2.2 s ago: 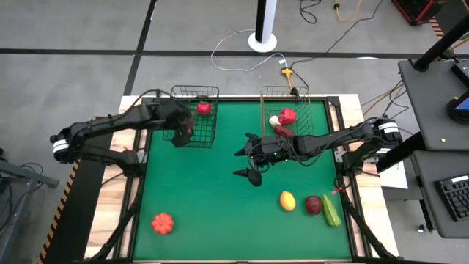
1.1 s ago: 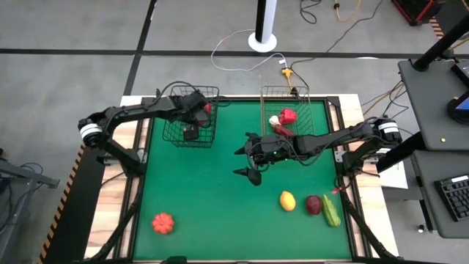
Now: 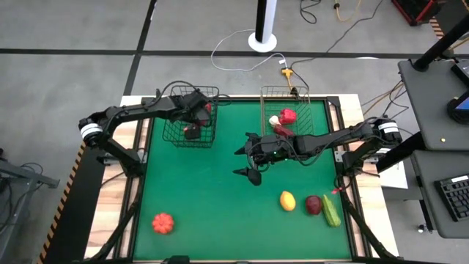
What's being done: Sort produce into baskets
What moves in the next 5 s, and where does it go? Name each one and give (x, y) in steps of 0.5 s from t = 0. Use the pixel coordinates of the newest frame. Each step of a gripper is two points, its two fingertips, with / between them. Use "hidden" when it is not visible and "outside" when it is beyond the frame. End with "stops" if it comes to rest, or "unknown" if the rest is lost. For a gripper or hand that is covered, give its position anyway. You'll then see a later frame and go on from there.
yellow mango: (288, 201) (288, 201) (288, 201) (288, 201) (288, 201) hidden hidden hidden hidden (270, 183) (236, 152)
robot's left gripper: (200, 112)/(200, 125) (199, 110)/(200, 124) (201, 106)/(204, 121) (213, 143)/(215, 160) (206, 167)/(209, 184) (211, 168)/(212, 186) (211, 165)/(212, 183) (211, 163)/(213, 180) stops
robot's right gripper: (233, 171)/(234, 154) (233, 171)/(234, 154) (233, 171)/(234, 154) (235, 172)/(238, 156) (265, 190)/(272, 176) (288, 202)/(301, 189) (284, 208)/(296, 195) (280, 209)/(291, 196) (283, 208)/(290, 199) (263, 185)/(269, 176) (238, 154)/(242, 143)

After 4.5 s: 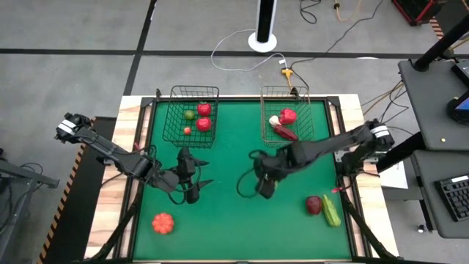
yellow mango: (270, 183) (236, 152) (207, 127) (202, 128) (194, 135) stops
robot's left gripper: (209, 165)/(213, 180) (211, 163)/(214, 179) (183, 146)/(189, 161) (170, 152)/(176, 166) (164, 169)/(171, 181) (157, 207)/(168, 217) (151, 221)/(166, 235) (151, 216)/(165, 230) (153, 215)/(166, 230) (156, 214)/(168, 228) (156, 211)/(168, 226)
robot's right gripper: (263, 185)/(269, 176) (238, 154)/(242, 143) (203, 131)/(207, 119) (198, 133)/(203, 120) (203, 132)/(208, 116) (208, 152)/(211, 135) (208, 161)/(210, 143) stops

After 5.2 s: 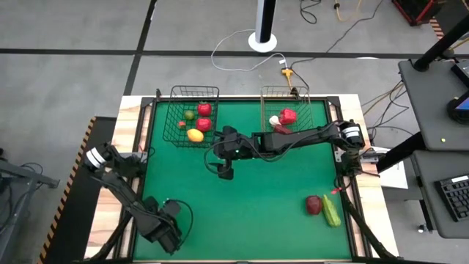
orange-red pumpkin: hidden hidden (180, 192) (197, 184) (214, 176) (223, 173) (221, 156) (217, 144) (215, 140) (224, 150) (228, 160)
robot's left gripper: (157, 212)/(167, 226) (157, 203)/(168, 218) (181, 172)/(189, 189) (189, 153)/(194, 170) (215, 161)/(220, 180) (228, 166)/(231, 186) (228, 150)/(233, 170) (208, 123)/(216, 140) (210, 124)/(218, 141) (229, 141)/(231, 161) (234, 153)/(233, 170)
robot's right gripper: (210, 163)/(212, 146) (224, 164)/(226, 146) (262, 168)/(266, 152) (276, 174)/(280, 158) (258, 186)/(259, 168) (245, 189)/(246, 170) (243, 175)/(249, 157) (268, 151)/(278, 136) (272, 144)/(281, 132) (260, 154)/(266, 141) (245, 170)/(249, 156)

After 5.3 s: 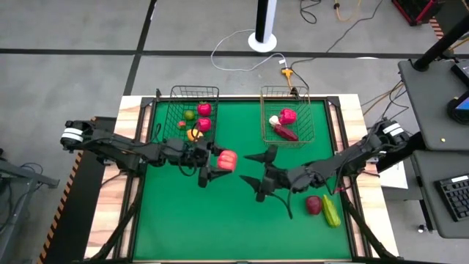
orange-red pumpkin: (226, 161) (227, 158) (227, 155) (227, 160) (226, 162) (226, 161) (226, 160) (232, 153) (247, 135) (262, 117) (279, 115)
robot's right gripper: (240, 175)/(244, 156) (231, 171)/(234, 153) (231, 166)/(237, 148) (227, 175)/(228, 156) (225, 171)/(226, 152) (225, 170)/(226, 153) (227, 169)/(227, 152) (227, 169)/(227, 153) (231, 167)/(231, 151) (256, 127)/(261, 113) (274, 115)/(284, 107)

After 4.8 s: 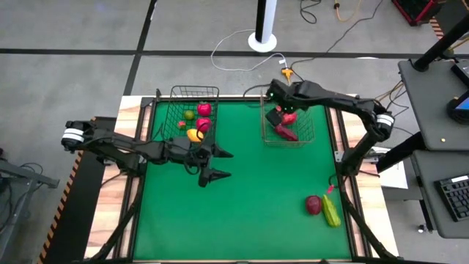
orange-red pumpkin: (279, 112) (279, 122) (276, 137) (276, 137) (276, 137) (276, 137) (276, 137) (276, 137) hidden hidden (276, 137)
dark red apple: (314, 205) (314, 205) (314, 205) (314, 205) (314, 205) (314, 205) hidden hidden hidden (213, 129) (201, 124)
robot's left gripper: (232, 158)/(230, 175) (233, 159)/(231, 176) (232, 160)/(230, 178) (232, 160)/(231, 179) (233, 160)/(231, 179) (233, 160)/(230, 179) (233, 160)/(230, 179) (234, 160)/(231, 180) (215, 159)/(200, 182) (191, 135)/(180, 158) (192, 137)/(181, 159)
robot's right gripper: (276, 114)/(285, 106) (273, 116)/(285, 107) (276, 130)/(288, 118) (286, 171)/(300, 160) (298, 200)/(315, 191) (303, 212)/(321, 207) (300, 210)/(317, 205) (292, 209)/(303, 204) (240, 168)/(246, 158) (208, 137)/(212, 124) (197, 130)/(202, 118)

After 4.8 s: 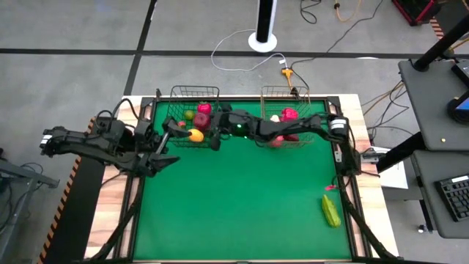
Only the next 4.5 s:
yellow mango: (195, 135) hidden hidden hidden (181, 135) stops
dark red apple: (202, 121) (200, 128) (199, 135) (198, 139) stops
robot's left gripper: (190, 135)/(179, 158) (193, 138)/(183, 160) (198, 139)/(189, 161) (203, 143)/(202, 162) (210, 149)/(212, 166) (215, 151)/(217, 168) (217, 150)/(219, 168) (218, 148)/(220, 167) stops
robot's right gripper: (199, 129)/(204, 117) (198, 131)/(203, 119) (199, 133)/(205, 118) (224, 149)/(228, 132) (265, 178)/(271, 162) (296, 199)/(307, 183) (318, 206)/(334, 197) (322, 218)/(338, 212) (319, 221)/(333, 214) (319, 219)/(327, 215)

